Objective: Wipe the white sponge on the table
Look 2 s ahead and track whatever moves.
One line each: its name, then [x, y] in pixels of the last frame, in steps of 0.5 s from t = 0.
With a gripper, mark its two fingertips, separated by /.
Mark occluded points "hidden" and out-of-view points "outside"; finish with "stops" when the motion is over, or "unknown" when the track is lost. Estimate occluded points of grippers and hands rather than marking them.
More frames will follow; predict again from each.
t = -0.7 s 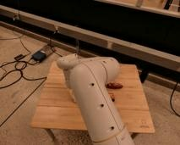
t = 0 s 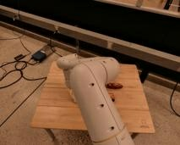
robot's right gripper: [69, 102]/[84, 95] [68, 102]/[84, 95] [68, 102]/[84, 95] [66, 98]/[81, 90] [64, 94]/[79, 85]

